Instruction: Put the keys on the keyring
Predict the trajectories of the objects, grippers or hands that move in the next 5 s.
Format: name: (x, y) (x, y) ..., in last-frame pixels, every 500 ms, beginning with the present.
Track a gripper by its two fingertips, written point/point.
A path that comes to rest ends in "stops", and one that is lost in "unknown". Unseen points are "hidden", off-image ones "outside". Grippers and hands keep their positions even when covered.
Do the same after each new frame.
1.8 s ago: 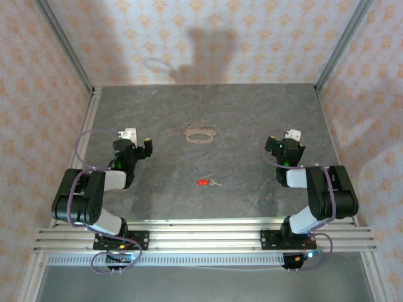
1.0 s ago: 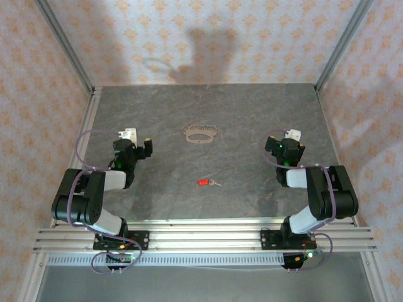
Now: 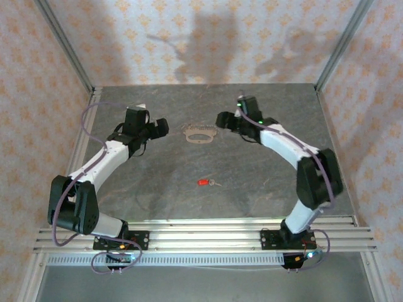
metal key holder plate with rings: (200, 133) (200, 133) (200, 133) (200, 135) (197, 144) (195, 156) (195, 156) (195, 156) (194, 155) (193, 152) (194, 150)
robot's left gripper: (143, 130)/(163, 125) (140, 130)/(160, 120) (139, 128)/(159, 118) (139, 127)/(158, 117) (139, 126)/(158, 116) (141, 130)/(160, 119) (151, 133)/(170, 124) (154, 134)/(173, 126) (154, 135)/(173, 127) stops
robot's right gripper: (220, 120)/(234, 124) (192, 136)/(204, 138) (190, 136)/(202, 137) (190, 140)/(202, 141) (186, 154)/(197, 153) (185, 152)/(199, 151) (210, 158)/(223, 158) (204, 160)/(215, 160) (190, 159)/(200, 159) (185, 147)/(195, 148) (199, 147)/(210, 148)

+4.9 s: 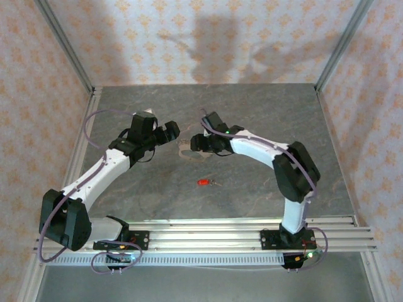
robot's right gripper: (194, 146)/(205, 146) (207, 160)/(217, 160) (202, 153)/(210, 153) (203, 152)/(211, 152) (208, 153)/(210, 153) (212, 148)/(218, 148) (207, 149)/(214, 149) (204, 152)/(212, 151) stops

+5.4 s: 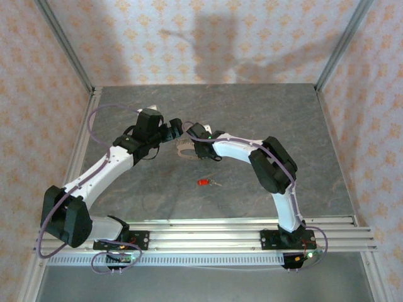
metal key holder plate with rings: (192, 149) (192, 149) (192, 149) (191, 141) (190, 133) (207, 130) (208, 117) (210, 121) (210, 121) (211, 123) (210, 120)
robot's left gripper: (159, 133)/(179, 125) (158, 133)/(179, 125) (158, 133)/(179, 125) (158, 133)/(179, 125) (156, 123)/(175, 114) (165, 109)/(183, 104) (182, 102)/(194, 99) (194, 101)/(200, 100) (202, 101)/(208, 100) stops
robot's right gripper: (205, 150)/(210, 149) (207, 150)/(211, 149) (208, 149)/(210, 149) (208, 146)/(208, 146) (206, 123)/(206, 123) (207, 112)/(207, 112) (213, 108)/(213, 108) (213, 104)/(213, 104) (214, 100)/(214, 100) stops

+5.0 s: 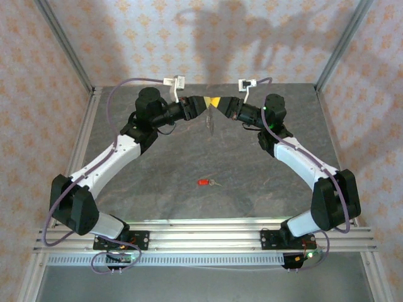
metal key holder plate with rings: (210, 120) (209, 121) (210, 124) (210, 124) (210, 124) (211, 124) (211, 124) (214, 124) (217, 123) stops
robot's left gripper: (205, 100)/(210, 100) (204, 97)/(209, 98) (205, 98)/(210, 98) (208, 99)/(213, 99) (210, 100)/(215, 100) (205, 98)/(212, 98) (207, 99)/(213, 99) (211, 102)/(216, 103) (213, 101)/(213, 101) stops

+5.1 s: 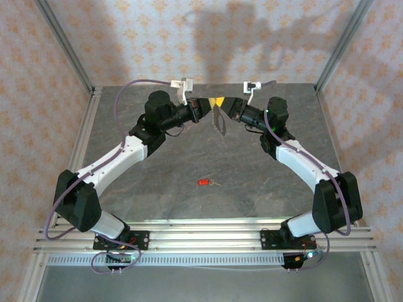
metal key holder plate with rings: (219, 120) (221, 118) (224, 122) (224, 124) (224, 126) (223, 125) (227, 119) (226, 115) stops
robot's left gripper: (214, 101)/(214, 101) (215, 100)/(215, 100) (219, 104)/(219, 104) (221, 106)/(221, 106) (221, 106)/(221, 106) (221, 106)/(221, 106) (211, 100)/(220, 100) (210, 95)/(215, 94) (214, 96)/(218, 96) (220, 101)/(224, 100) (221, 100)/(225, 100)
robot's right gripper: (216, 100)/(216, 101) (218, 99)/(219, 101) (227, 94)/(228, 96) (226, 100)/(227, 101) (225, 105)/(226, 106) (225, 107)/(225, 107) (230, 104)/(230, 104) (232, 99)/(232, 99) (228, 100)/(228, 100) stops

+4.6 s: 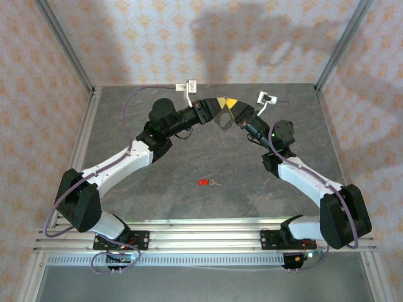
metal key holder plate with rings: (224, 114) (225, 113) (227, 113) (228, 121) (231, 120) (236, 128) (235, 129) (234, 125) (234, 121) (234, 119) (235, 116)
robot's left gripper: (221, 100)/(224, 100) (222, 100)/(225, 99) (223, 99)/(224, 99) (224, 99)/(224, 99) (232, 102)/(232, 102) (236, 108)/(236, 108) (236, 106)/(236, 106) (236, 102)/(236, 102) (235, 101)/(235, 101) (222, 96)/(228, 96) (226, 93)/(230, 93)
robot's right gripper: (227, 101)/(227, 101) (227, 100)/(227, 100) (228, 100)/(228, 100) (228, 99)/(228, 100) (255, 94)/(256, 96) (246, 101)/(247, 101) (243, 103)/(243, 103) (239, 105)/(240, 105) (239, 102)/(239, 102) (243, 100)/(243, 100) (240, 99)/(240, 99)

